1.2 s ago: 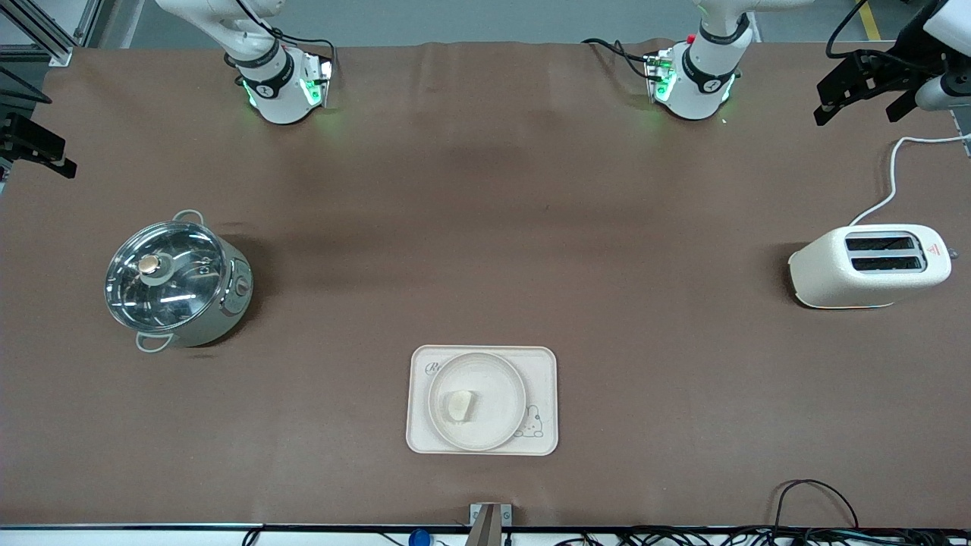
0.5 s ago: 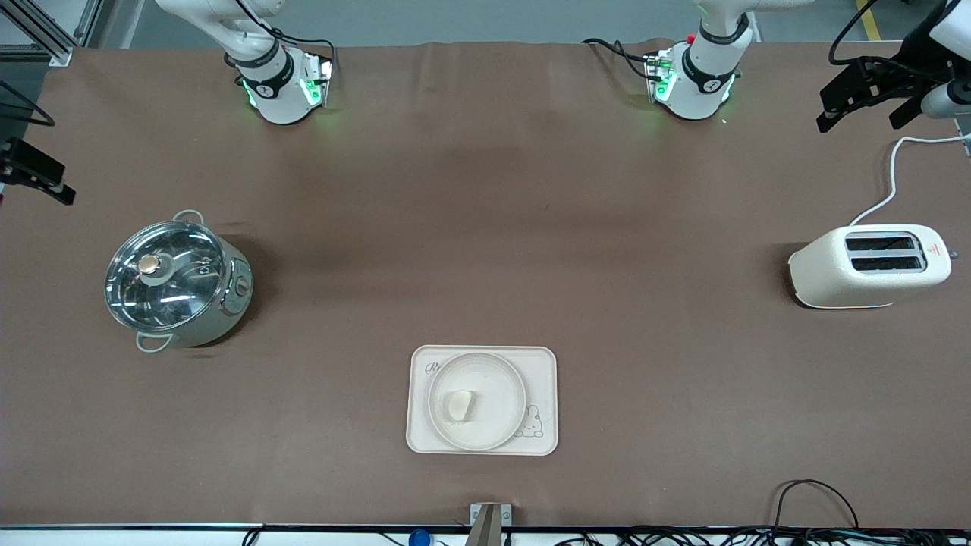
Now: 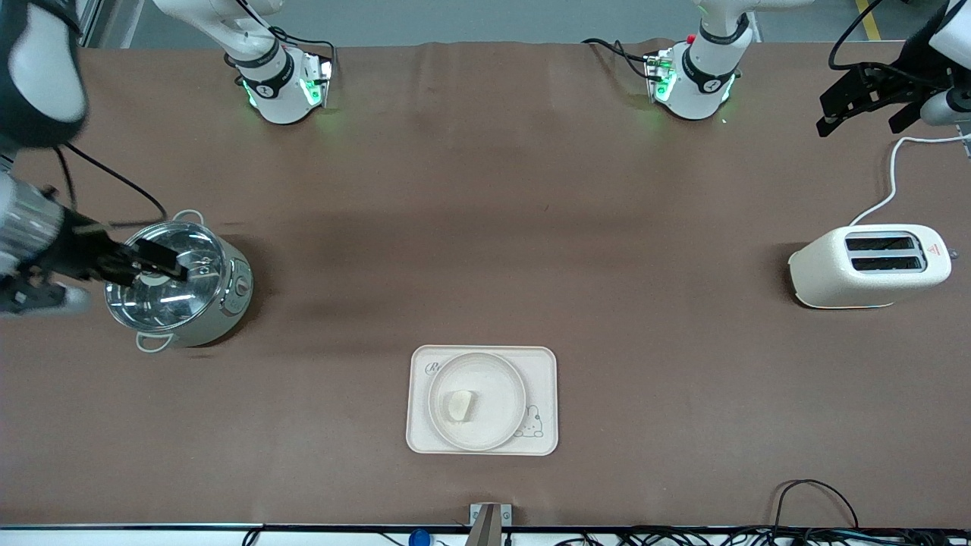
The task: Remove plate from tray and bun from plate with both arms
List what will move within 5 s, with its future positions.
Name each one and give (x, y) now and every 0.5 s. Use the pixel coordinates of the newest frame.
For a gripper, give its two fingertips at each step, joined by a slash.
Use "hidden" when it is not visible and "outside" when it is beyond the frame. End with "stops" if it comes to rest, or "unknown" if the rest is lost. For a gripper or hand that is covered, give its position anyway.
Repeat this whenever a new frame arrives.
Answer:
round cream plate: (478, 400) (478, 400) (478, 400) (478, 400) (478, 400) (483, 401) (488, 402) (489, 361) (483, 318) (483, 304) (487, 300)
small pale bun: (460, 405) (460, 405) (460, 405) (460, 405) (460, 405) (465, 405) (470, 405) (471, 365) (466, 323) (467, 309) (472, 305)
robot's left gripper: (822, 132)/(889, 128) (820, 142)/(885, 138) (825, 143)/(891, 139) (819, 152)/(884, 148) (820, 152)/(886, 148) (821, 152)/(887, 148) (822, 152)/(887, 148) (820, 163)/(884, 159) (727, 229)/(783, 229) (628, 274)/(674, 264) (566, 288)/(605, 274)
robot's right gripper: (136, 282)/(185, 277) (276, 347)/(315, 348) (367, 384)/(405, 390) (386, 396)/(422, 403) (416, 395)/(441, 399) (425, 401)/(432, 403) (433, 407)/(435, 407) (449, 360)/(450, 361) (436, 317)/(438, 317) (442, 302)/(444, 302) (435, 299)/(449, 298)

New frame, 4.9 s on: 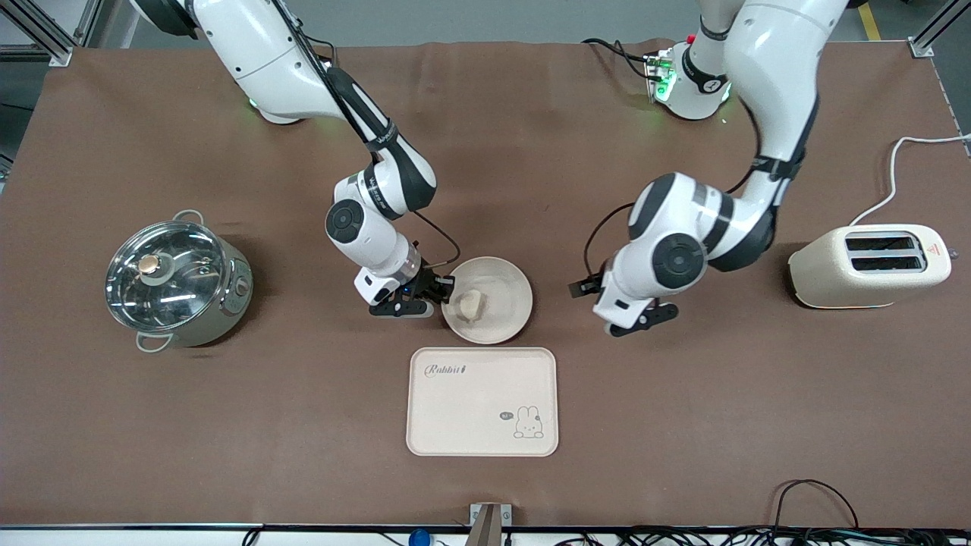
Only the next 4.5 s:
small pale bun: (472, 305) (472, 305) (472, 305) (472, 305) hidden hidden hidden hidden hidden (686, 358)
robot's left gripper: (579, 288)/(619, 275) (544, 293)/(581, 275) (479, 299)/(510, 281) (457, 310)/(481, 298) (464, 307)/(468, 305) (550, 332)/(554, 328) (679, 348)/(683, 344) (692, 356)/(705, 342) (698, 365)/(727, 334) (742, 337)/(783, 310)
robot's right gripper: (440, 300)/(447, 300) (403, 311)/(436, 309) (314, 299)/(353, 293) (188, 249)/(233, 243) (92, 217)/(144, 217) outside/(62, 204) (25, 197)/(91, 201) outside/(65, 201) (1, 200)/(68, 207) (8, 200)/(73, 206)

